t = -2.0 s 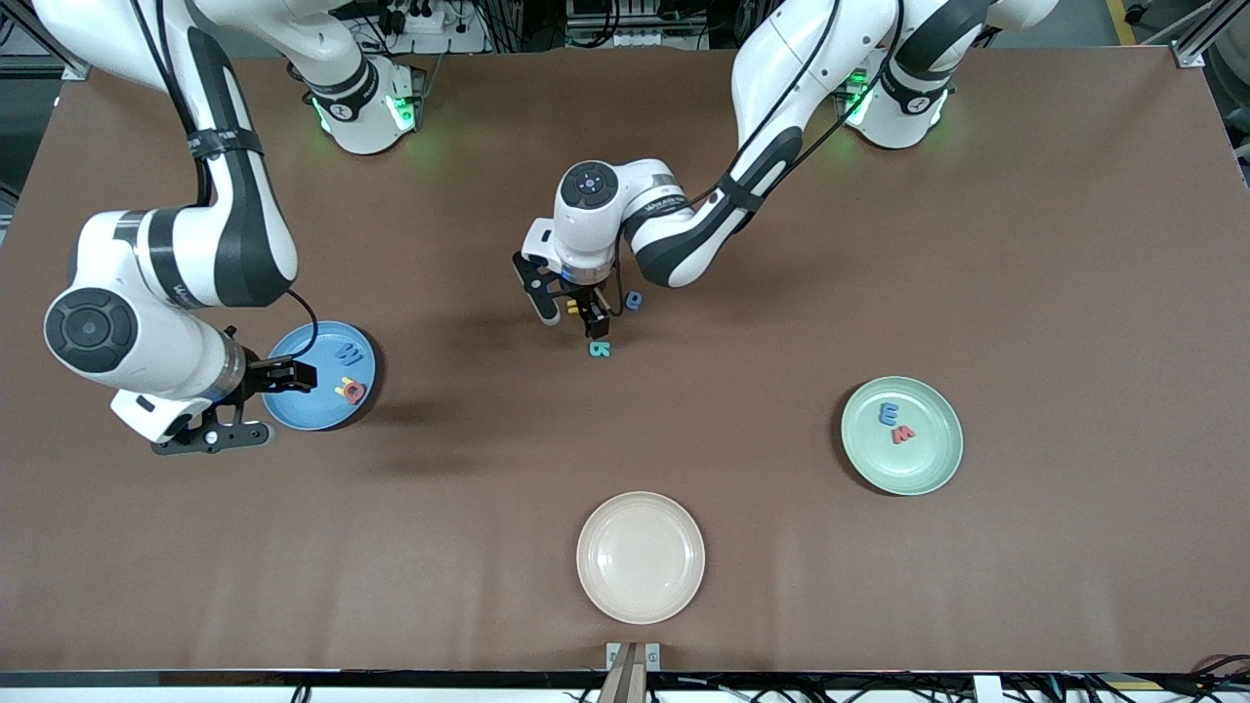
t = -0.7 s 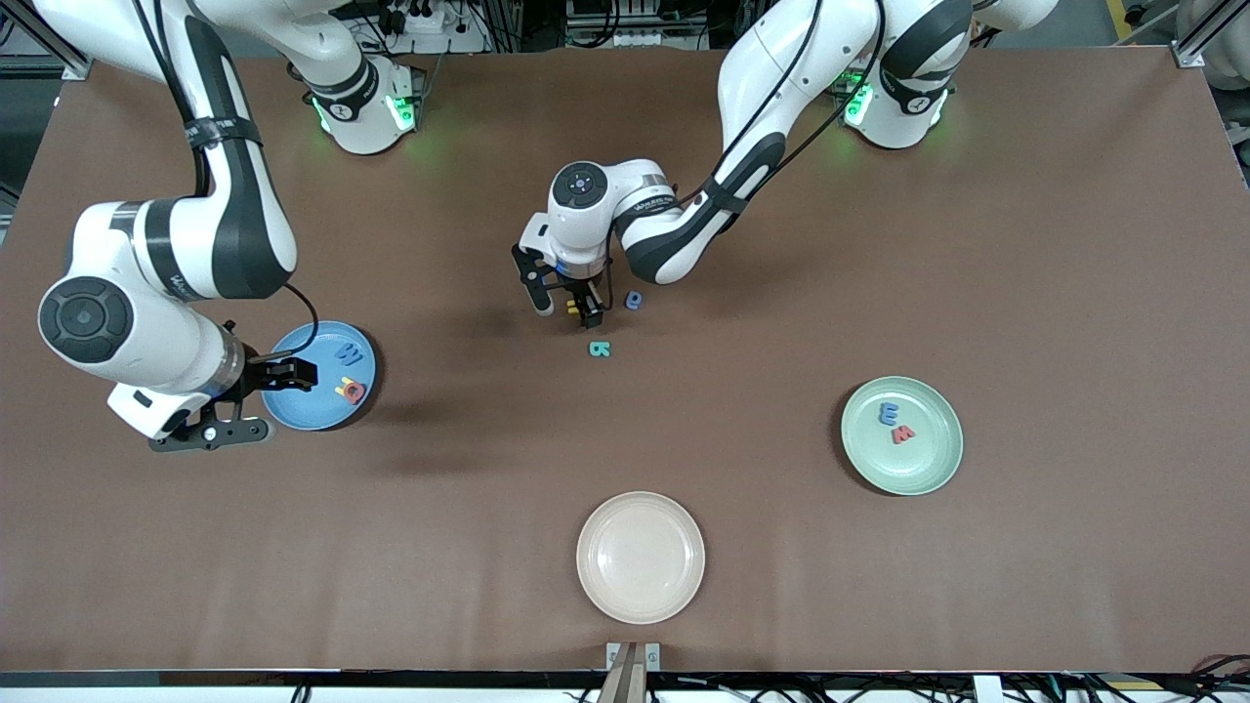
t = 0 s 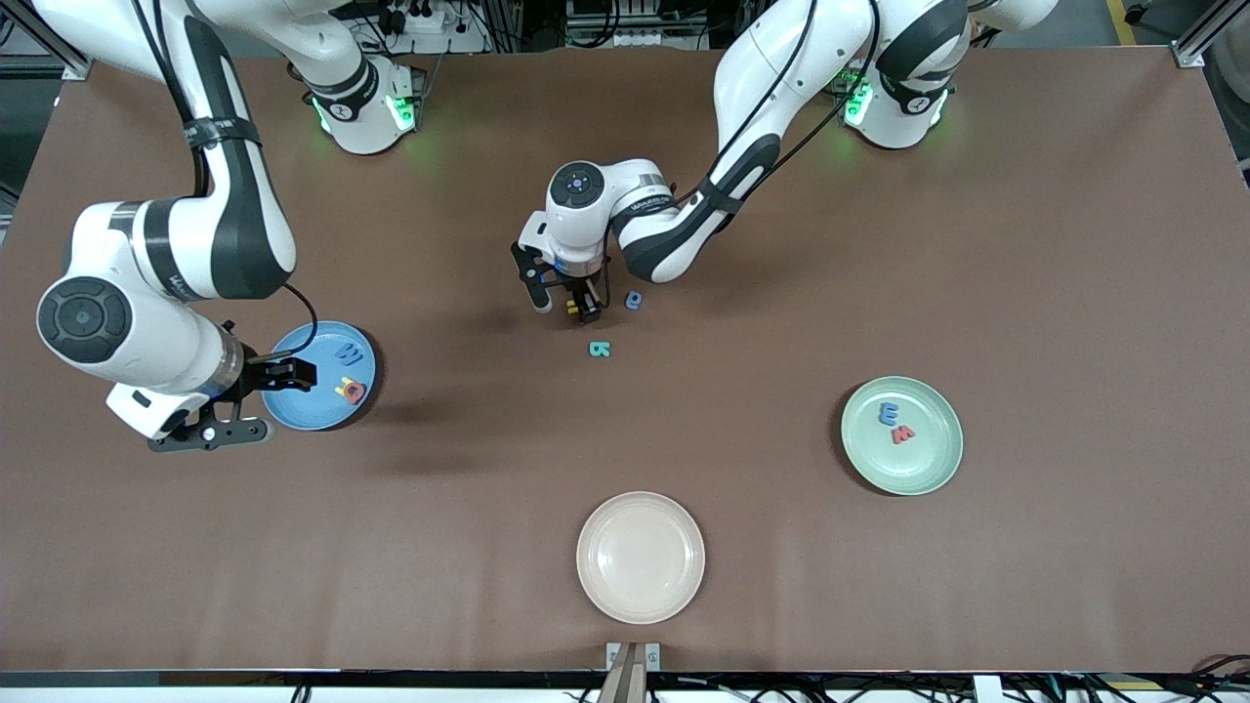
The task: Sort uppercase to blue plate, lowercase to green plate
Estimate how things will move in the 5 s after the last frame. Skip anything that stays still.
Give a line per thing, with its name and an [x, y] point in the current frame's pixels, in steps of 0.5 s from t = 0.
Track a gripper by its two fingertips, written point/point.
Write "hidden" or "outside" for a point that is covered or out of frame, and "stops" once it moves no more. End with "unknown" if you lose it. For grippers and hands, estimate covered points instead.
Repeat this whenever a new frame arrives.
yellow letter: [572, 307] [572, 307] [613, 331] [644, 350] hidden hidden [920, 401] hidden hidden hidden [908, 408]
robot's left gripper: [570, 289]/[583, 317] [572, 302]/[578, 312] [584, 318]/[590, 329] [697, 362]/[710, 372] [860, 382]/[877, 388] [930, 387]/[945, 389] [915, 390]/[929, 393] [897, 400]/[936, 408] [860, 400]/[916, 411] [803, 383]/[860, 388] [764, 366]/[822, 371]
robot's right gripper: [239, 392]/[304, 385] [238, 392]/[304, 385] [240, 392]/[306, 384] [302, 379]/[365, 375] [420, 368]/[479, 373] [533, 366]/[584, 377] [566, 350]/[614, 361] [580, 345]/[623, 351] [586, 349]/[615, 352] [589, 351]/[611, 352] [583, 352]/[602, 353]

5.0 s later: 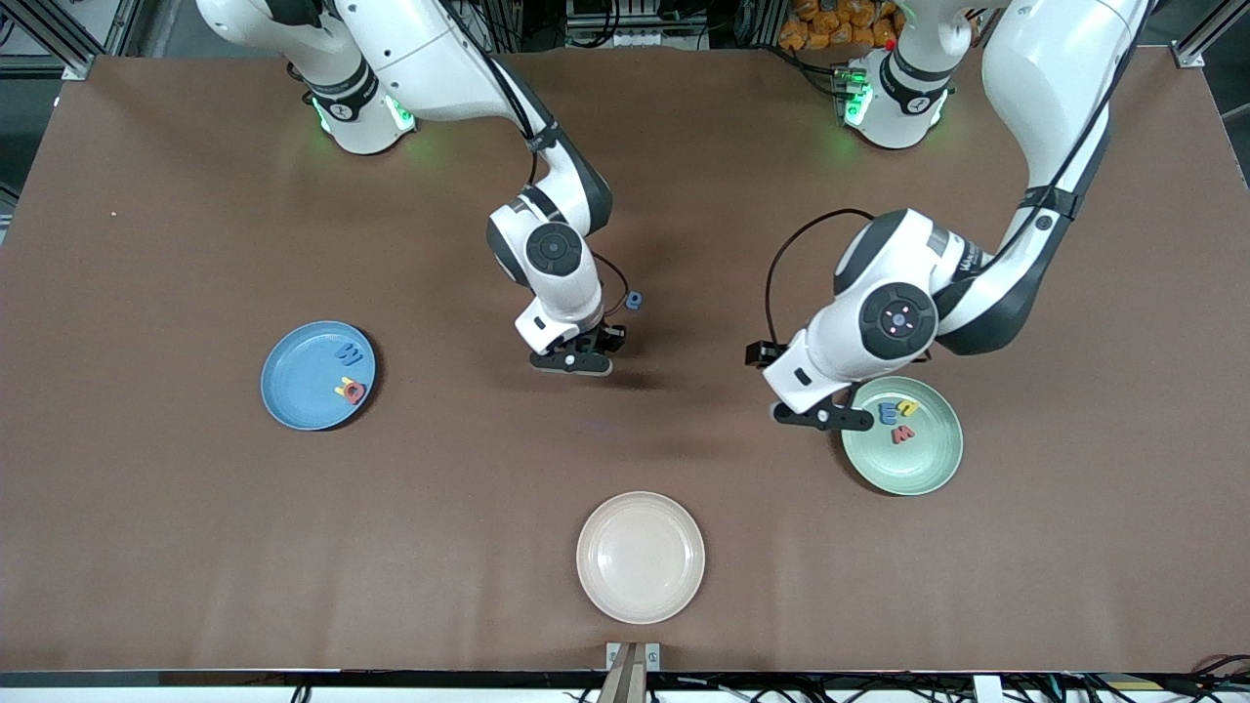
robot's left gripper: [760, 364]/[818, 369] [702, 326]/[760, 333] [614, 282]/[668, 297] [596, 281]/[643, 292] [613, 287]/[652, 295] [619, 291]/[652, 297] [627, 300]/[641, 302] [661, 350]/[675, 351] [757, 410]/[773, 412] [883, 440]/[900, 444] [885, 429]/[921, 442]
robot's right gripper: [580, 352]/[600, 353] [504, 370]/[525, 369] [382, 376]/[404, 372] [295, 353]/[316, 348] [280, 356]/[321, 346] [236, 381]/[292, 367] [170, 370]/[241, 359] [66, 322]/[149, 313] [69, 303]/[152, 294] [65, 301]/[148, 293] [58, 303]/[142, 296]

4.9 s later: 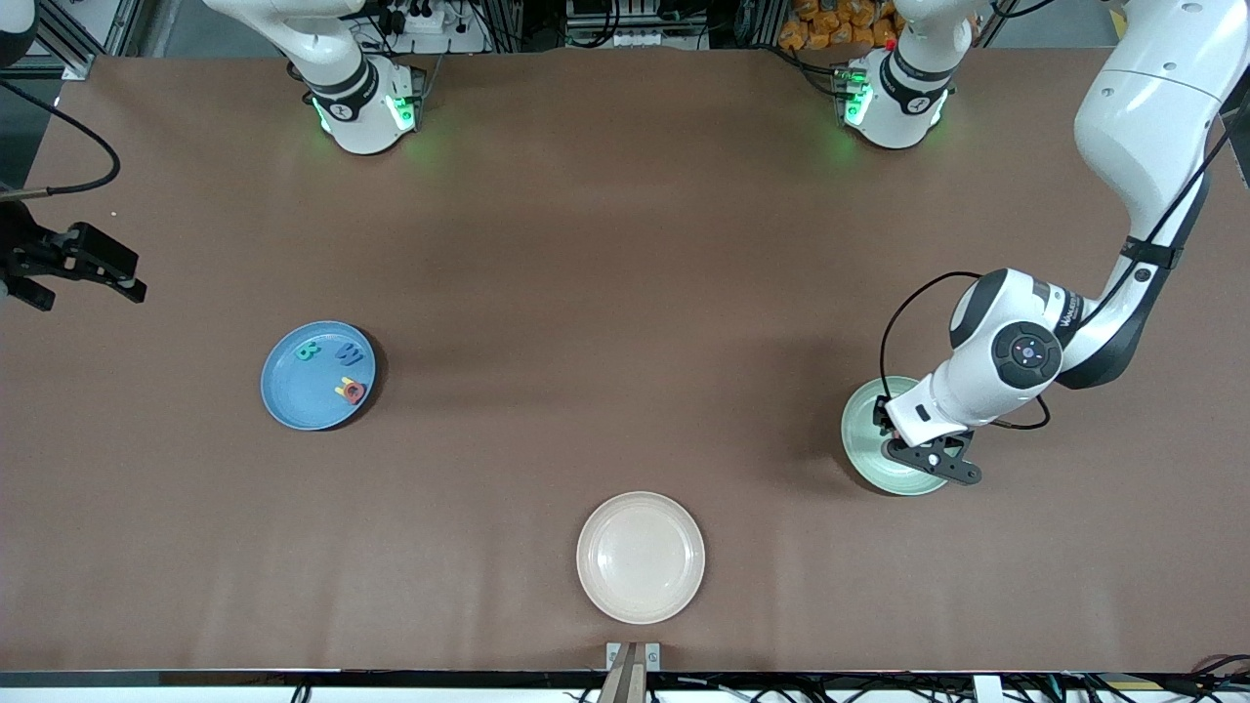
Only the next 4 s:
robot's left gripper: [886, 433]/[912, 441] [916, 424]/[979, 442] [954, 386]/[1030, 403] [990, 350]/[1073, 361] [1042, 320]/[1130, 324] [1047, 281]/[1131, 287] [1037, 264]/[1119, 269] stops

